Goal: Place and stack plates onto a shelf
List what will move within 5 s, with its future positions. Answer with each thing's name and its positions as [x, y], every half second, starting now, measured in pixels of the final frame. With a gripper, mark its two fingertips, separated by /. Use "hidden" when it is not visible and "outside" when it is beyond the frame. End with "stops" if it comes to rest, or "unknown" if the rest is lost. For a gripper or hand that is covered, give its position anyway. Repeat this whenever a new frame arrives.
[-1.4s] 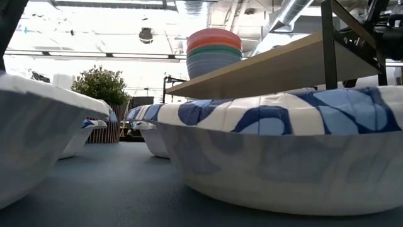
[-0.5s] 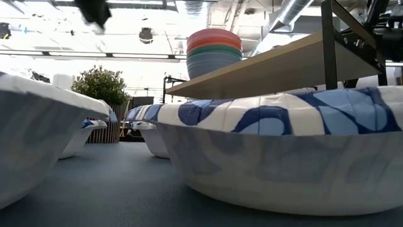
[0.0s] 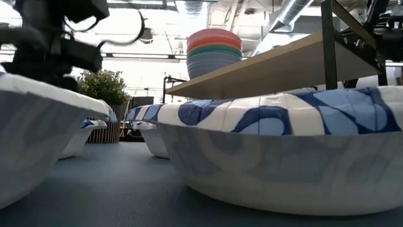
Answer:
blue-patterned paper bowl: [55, 139] [88, 98] [121, 58] [154, 17] [205, 5] [248, 12] [274, 18] [289, 21] [305, 29] [303, 34] [302, 35]
robot's left gripper: [50, 123]/[37, 116] [35, 136]/[27, 132] [45, 117]/[45, 117] [127, 34]/[127, 34] [179, 14]/[179, 14] [211, 22]/[211, 22] [222, 33]/[222, 33] [246, 26]/[246, 26] [243, 33]/[250, 24] [231, 24]/[240, 11] [159, 29]/[163, 16]
robot's right gripper: [321, 49]/[319, 55] [321, 49]/[319, 55] [321, 49]/[319, 55] [321, 50]/[319, 55] [321, 51]/[319, 56] [321, 50]/[319, 56] [321, 49]/[319, 55] [321, 49]/[319, 55] [321, 49]/[319, 55] [329, 33]/[326, 39] [326, 38]/[324, 44]

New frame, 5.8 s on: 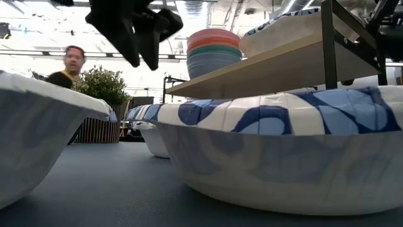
blue-patterned paper bowl: [183, 139] [183, 139] [184, 139] [181, 136] [166, 121] [148, 67] hidden hidden [277, 1] [291, 11] [295, 13]
robot's left gripper: [153, 68]/[137, 66] [152, 94]/[134, 93] [149, 130]/[131, 133] [137, 137]/[135, 137] [118, 110]/[118, 110] [117, 24]/[117, 24] outside outside outside [247, 2]/[247, 2] outside/[250, 1]
robot's right gripper: [324, 44]/[322, 50] [323, 49]/[321, 55] [323, 50]/[321, 55] [323, 50]/[321, 56] [322, 50]/[321, 56] [321, 46]/[320, 52] [322, 56]/[322, 61] [323, 81]/[325, 84] [324, 84]/[325, 87] stops

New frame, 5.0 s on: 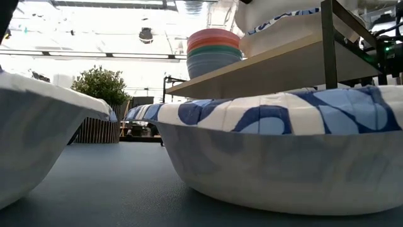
blue-patterned paper bowl: [295, 13] [296, 14] [298, 16] [299, 17] [302, 21] [305, 26] [306, 29] stops
blue-patterned paper bowl: [22, 137] [22, 137] [22, 137] [22, 137] [22, 137] [22, 137] [22, 137] [22, 137] [22, 137] [24, 121] [35, 93]
robot's left gripper: outside/[250, 1] outside/[249, 0] outside outside outside outside outside outside outside outside outside

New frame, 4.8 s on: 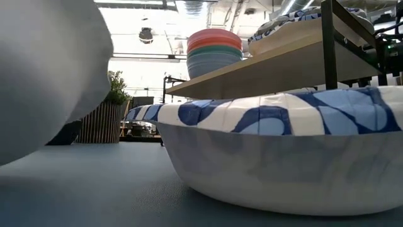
blue-patterned paper bowl: [28, 71] [45, 126] [45, 126] [45, 126] [44, 124] hidden hidden hidden [283, 3] [294, 7] [301, 11]
blue-patterned paper bowl: [286, 149] [288, 149] [288, 149] [288, 149] [288, 149] [291, 149] [294, 148] stops
robot's left gripper: outside outside outside outside outside outside outside outside outside outside [258, 7]/[258, 7]

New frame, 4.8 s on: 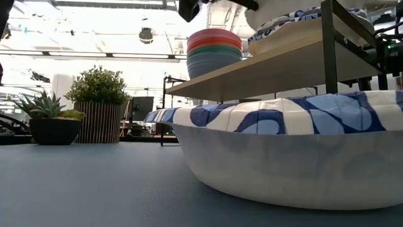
blue-patterned paper bowl: [300, 9] [302, 14] [301, 18] [301, 20] [301, 20] [301, 20] [307, 27] stops
robot's left gripper: [259, 5]/[259, 5] [256, 10]/[259, 6] [253, 14]/outside [247, 20]/outside [231, 13]/outside [244, 6]/[244, 6] [246, 19]/[246, 19] outside [168, 51]/[188, 25] [173, 109]/[205, 89] [162, 134]/[193, 124]

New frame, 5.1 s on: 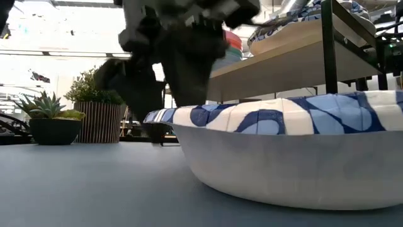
blue-patterned paper bowl: [297, 148] [263, 58] [249, 3] [265, 2] [280, 3] [290, 9] [300, 15] [306, 22] stops
robot's left gripper: [160, 142]/[190, 133] [156, 123]/[157, 122] outside outside [253, 3]/[253, 3] [264, 10]/[264, 10] [269, 18]/[275, 10] [269, 17]/outside [264, 2]/outside outside outside
robot's right gripper: [319, 82]/[320, 86] [319, 82]/[320, 86] [319, 82]/[320, 86] [319, 82]/[320, 86] [319, 83]/[320, 87] [319, 83]/[320, 87] [319, 83]/[320, 86] [319, 83]/[320, 87] [319, 82]/[320, 86] [323, 50]/[323, 54] [336, 31]/[333, 37]

